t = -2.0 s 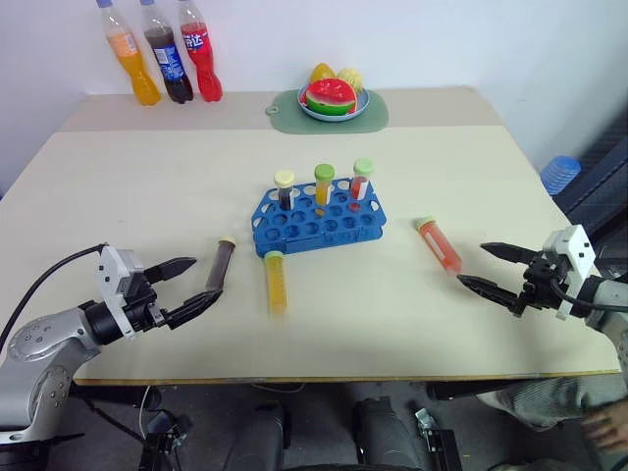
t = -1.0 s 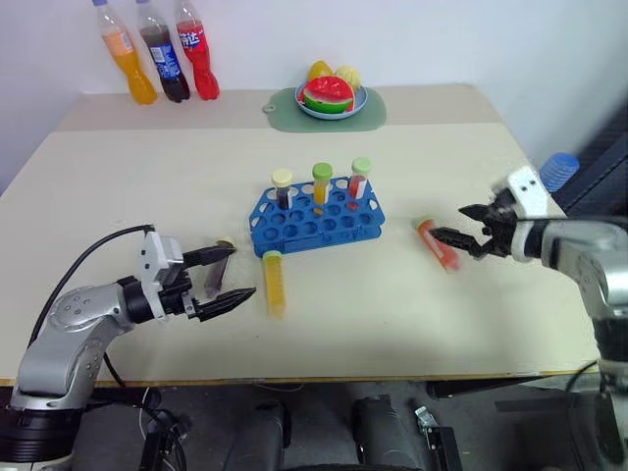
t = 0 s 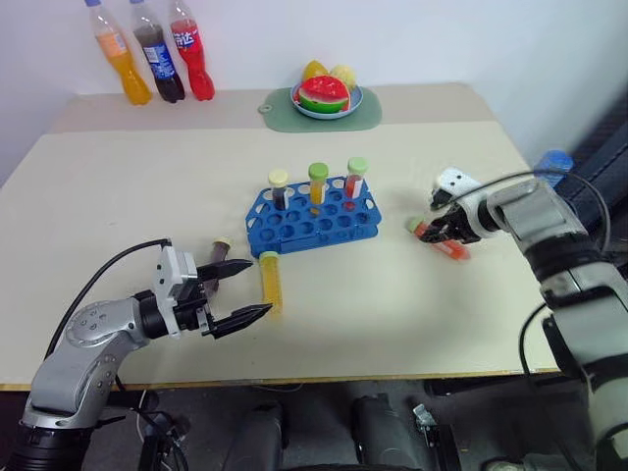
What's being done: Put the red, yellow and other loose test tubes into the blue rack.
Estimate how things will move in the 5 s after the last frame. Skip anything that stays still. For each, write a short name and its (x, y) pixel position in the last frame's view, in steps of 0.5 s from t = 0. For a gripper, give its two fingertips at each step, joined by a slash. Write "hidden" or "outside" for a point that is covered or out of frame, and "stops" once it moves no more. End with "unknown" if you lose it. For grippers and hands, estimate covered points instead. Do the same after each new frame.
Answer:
red test tube with green cap: (439, 239) (382, 200) (356, 190) (353, 194) (360, 206) (369, 210) (376, 210) stops
yellow test tube with green cap: (271, 285) (269, 285) (268, 285) (264, 286) (269, 285) (275, 283) (305, 282) (320, 282) stops
dark test tube with cream cap: (214, 268) (211, 269) (211, 268) (207, 270) (212, 268) hidden (226, 264) stops
left gripper: (253, 263)/(273, 305) (249, 265)/(269, 306) (248, 265)/(267, 306) (249, 260)/(272, 297) (226, 259)/(260, 270) (267, 243)/(288, 247) (289, 238)/(307, 251) (287, 249)/(303, 257) (286, 253)/(307, 260) (295, 258)/(322, 265) (303, 264)/(337, 271)
right gripper: (431, 229)/(419, 238) (382, 184)/(366, 199) (363, 172)/(341, 182) (361, 179)/(339, 186) (384, 206)/(362, 237) (394, 262)/(392, 314) (397, 279)/(398, 336) (396, 277)/(393, 333) (392, 275)/(387, 329) (389, 274)/(382, 327) (385, 273)/(377, 325)

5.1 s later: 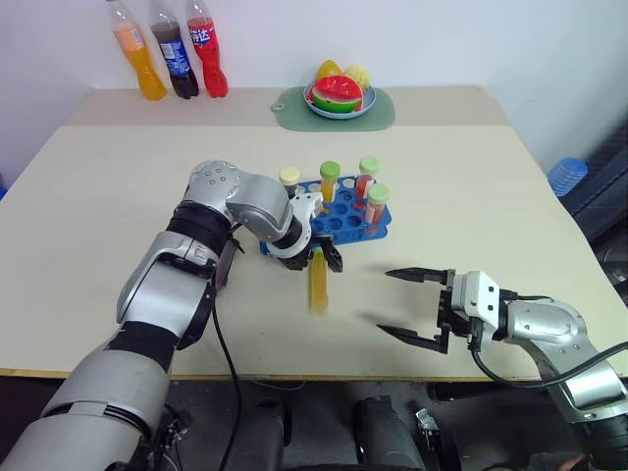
yellow test tube with green cap: (318, 282) (311, 279) (313, 235) (321, 212) (332, 214) (342, 217) (342, 220) (340, 220) (339, 220) (342, 220) (345, 221)
dark test tube with cream cap: (226, 263) (226, 263) (229, 264) (227, 264) (226, 264) (224, 264) (221, 264) (219, 265) (218, 265) (233, 224) (279, 198)
left gripper: (304, 265)/(341, 272) (305, 268)/(321, 274) (313, 230)/(323, 237) (315, 204)/(332, 214) (324, 207)/(342, 217) (334, 209)/(353, 220) (300, 220)/(323, 233) (258, 236)/(279, 243) (215, 251)/(234, 253) (230, 207)/(248, 213) (276, 180)/(294, 191)
right gripper: (385, 273)/(376, 325) (383, 273)/(372, 325) (386, 268)/(375, 319) (395, 268)/(384, 318) (407, 270)/(394, 318) (419, 272)/(404, 319) (408, 268)/(394, 314) (396, 265)/(383, 311) (384, 263)/(372, 308) (387, 259)/(375, 304) (400, 260)/(387, 304)

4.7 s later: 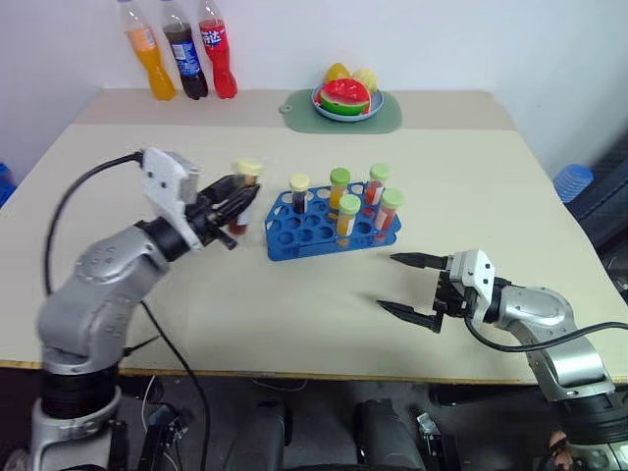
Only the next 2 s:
dark test tube with cream cap: (243, 197) (303, 199) (302, 210) (300, 220) (299, 227)
left gripper: (242, 177)/(260, 185) (298, 183)/(317, 194) (281, 199)/(306, 217) (264, 216)/(295, 240) (228, 247)/(260, 274)
right gripper: (389, 256)/(376, 301) (408, 262)/(394, 306) (410, 263)/(394, 306) (411, 264)/(394, 305) (421, 268)/(400, 307)

